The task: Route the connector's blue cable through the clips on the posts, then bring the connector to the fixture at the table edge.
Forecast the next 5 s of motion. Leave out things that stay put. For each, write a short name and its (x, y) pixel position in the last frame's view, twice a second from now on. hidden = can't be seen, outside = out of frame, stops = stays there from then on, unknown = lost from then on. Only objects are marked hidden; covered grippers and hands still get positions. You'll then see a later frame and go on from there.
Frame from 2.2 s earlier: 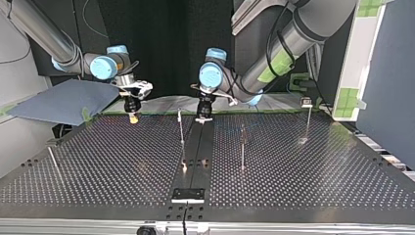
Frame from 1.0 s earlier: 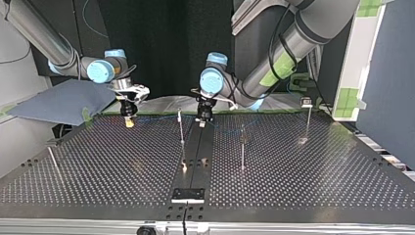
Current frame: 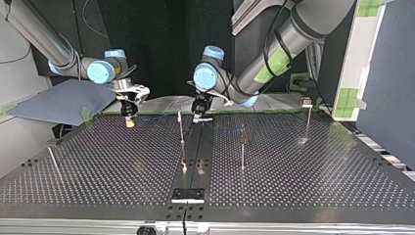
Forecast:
blue cable: (219, 129) (218, 129) (218, 129) (218, 129) (218, 129) (218, 129) (218, 129) (218, 128) (217, 128) (216, 127) (210, 125)
black connector: (134, 121) (136, 121) (136, 121) (136, 121) (136, 121) (136, 121) (136, 121) (136, 120) (133, 120) (129, 120) (112, 127)
robot's left gripper: (196, 118) (185, 108) (181, 103) (182, 104) (181, 103) (176, 92) (181, 92) (187, 87) (198, 83) (214, 88) (224, 76)
robot's right gripper: (132, 122) (133, 121) (134, 121) (133, 121) (133, 121) (133, 121) (134, 120) (135, 120) (134, 120) (126, 120) (109, 128)

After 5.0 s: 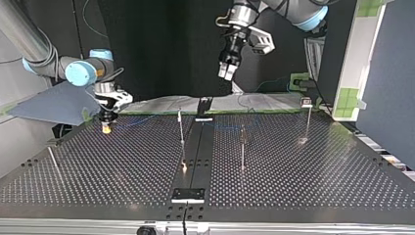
blue cable: (210, 125) (204, 123) (201, 121) (197, 119) (193, 117) stops
black connector: (112, 127) (99, 132) (85, 132) (71, 132) (58, 133) (52, 132) (50, 134) (51, 136) (54, 136) stops
robot's left gripper: (224, 76) (231, 61) (233, 58) stops
robot's right gripper: (109, 128) (97, 132) (75, 137) (60, 135) (53, 132) (48, 132) (46, 133) (46, 136) (51, 136) stops

